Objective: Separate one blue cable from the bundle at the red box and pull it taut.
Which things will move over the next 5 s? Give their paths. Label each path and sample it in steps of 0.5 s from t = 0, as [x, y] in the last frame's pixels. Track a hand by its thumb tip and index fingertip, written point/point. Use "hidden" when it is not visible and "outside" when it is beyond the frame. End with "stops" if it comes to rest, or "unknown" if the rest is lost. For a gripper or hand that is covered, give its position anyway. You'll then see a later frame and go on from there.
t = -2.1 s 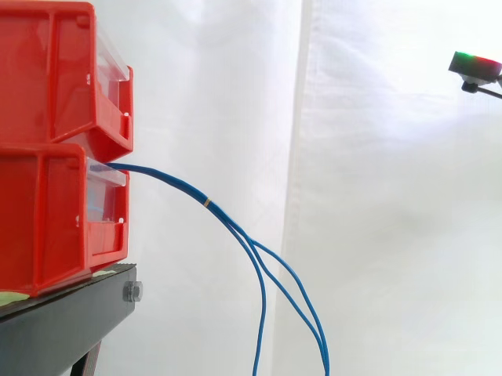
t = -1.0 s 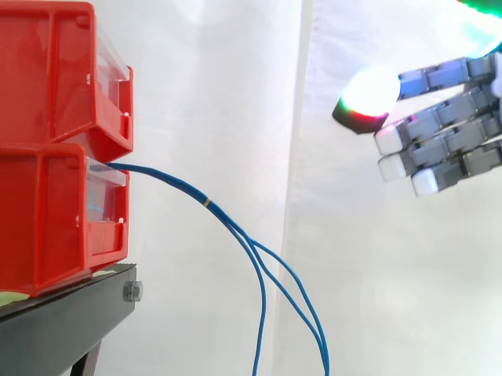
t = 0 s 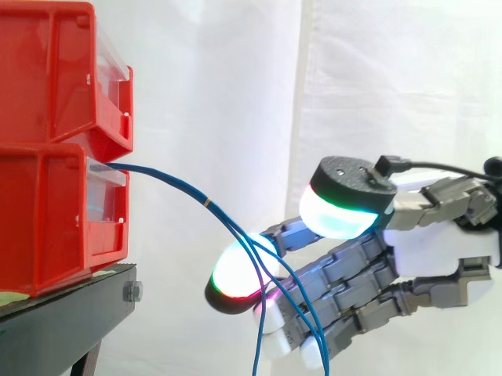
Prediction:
blue cable bundle: [240, 231] [240, 231] [240, 231] [240, 230] [240, 230] [241, 230] [242, 230] [244, 229] [247, 229] [260, 219] [265, 216]
five-fingered robot hand: [322, 233]/[256, 236] [292, 249]/[235, 249] [279, 243]/[230, 242] [267, 214]/[222, 215] [247, 210]/[207, 214] [233, 205]/[199, 217] [234, 195]/[204, 207] [235, 196]/[208, 204] [235, 197]/[209, 202] [227, 168]/[205, 187] [227, 186]/[212, 183]

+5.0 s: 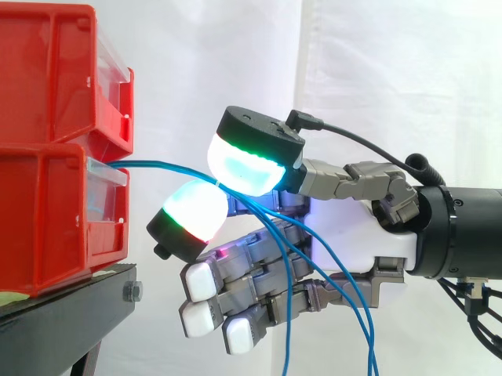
blue cable bundle: [265, 216] [261, 217] [269, 216] [266, 216] [268, 216] [272, 214] [278, 211] [280, 211] stops
five-fingered robot hand: [227, 186]/[212, 183] [231, 188]/[214, 180] [233, 173]/[215, 178] [230, 184]/[216, 178] [232, 186]/[219, 179] [234, 182]/[221, 176] [240, 182]/[225, 172] [252, 189]/[229, 173] [248, 179]/[229, 174] [251, 196]/[231, 175] [251, 197]/[233, 177]

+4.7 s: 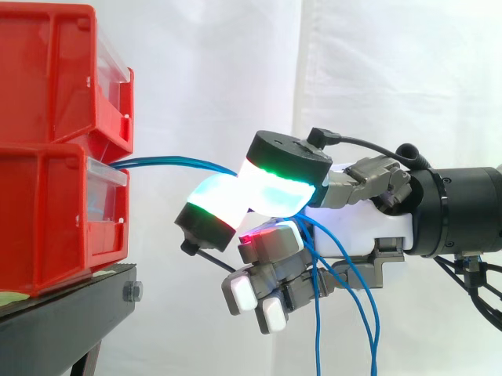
five-fingered robot hand: [257, 208]/[231, 175] [247, 189]/[235, 178] [243, 178]/[238, 179] [247, 180]/[240, 178] [239, 174]/[242, 176] [240, 175]/[244, 179] [242, 162]/[248, 178] [250, 175]/[247, 180] [254, 180]/[246, 182] [243, 173]/[245, 183] [256, 189]/[247, 183]

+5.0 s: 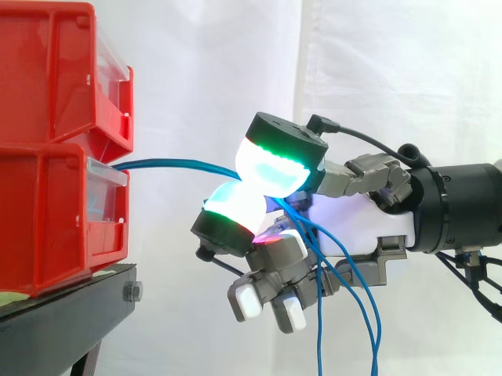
five-fingered robot hand: [256, 189]/[247, 183] [253, 185]/[248, 182] [250, 181]/[248, 181] [252, 181]/[250, 179] [251, 165]/[246, 178] [249, 170]/[246, 178] [254, 177]/[247, 178] [254, 174]/[246, 177] [245, 172]/[246, 177] [257, 181]/[249, 183] [258, 187]/[250, 189]

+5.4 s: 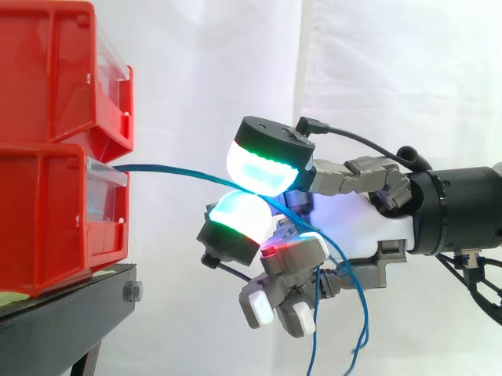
five-fingered robot hand: [248, 189]/[252, 192] [250, 186]/[255, 189] [249, 182]/[253, 186] [256, 181]/[246, 185] [255, 183]/[242, 186] [249, 188]/[242, 187] [258, 207]/[246, 193] [255, 202]/[245, 191] [250, 192]/[243, 188] [249, 188]/[243, 186] [249, 178]/[244, 190]

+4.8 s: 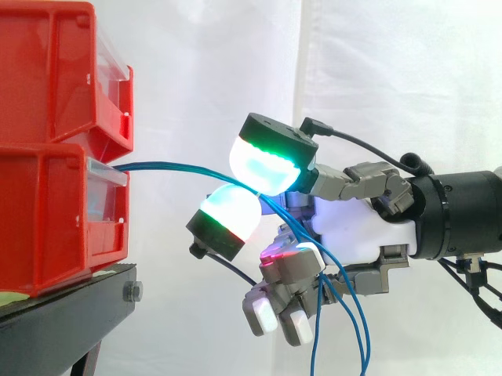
five-fingered robot hand: [249, 187]/[244, 186] [251, 174]/[245, 193] [254, 197]/[248, 194] [251, 192]/[250, 193] [251, 192]/[251, 193] [255, 188]/[252, 192] [249, 189]/[251, 193] [250, 193]/[252, 195] [258, 203]/[252, 194] [267, 214]/[251, 193] [262, 186]/[243, 194]

